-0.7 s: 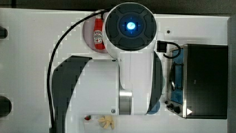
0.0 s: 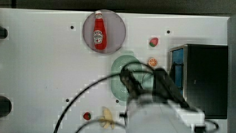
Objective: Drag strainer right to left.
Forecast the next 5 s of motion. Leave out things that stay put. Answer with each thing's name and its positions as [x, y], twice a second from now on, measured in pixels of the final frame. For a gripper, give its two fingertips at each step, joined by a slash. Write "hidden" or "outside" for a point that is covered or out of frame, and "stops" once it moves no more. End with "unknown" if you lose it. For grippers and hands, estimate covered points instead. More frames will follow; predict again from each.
green oval strainer: [126, 78] [126, 78] [126, 78] [126, 78] [118, 78] [115, 78] [111, 79] [100, 81] [89, 82] [78, 83] [69, 83]
gripper: [144, 101]/[128, 76] [129, 87]/[120, 71] [121, 95]/[119, 80] [116, 84]/[115, 69] [112, 86]/[111, 71] [105, 86]/[103, 71] [100, 87]/[99, 72] [88, 88]/[88, 73] [77, 90]/[77, 75] [64, 89]/[64, 74] [58, 88]/[59, 73]

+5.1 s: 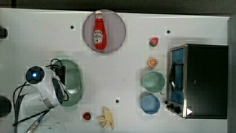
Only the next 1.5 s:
green oval strainer: [67, 83] [58, 83] [47, 82] [47, 82]
gripper: [57, 90]/[58, 75] [48, 89]/[50, 75] [36, 86]/[37, 71] [53, 89]/[51, 74]

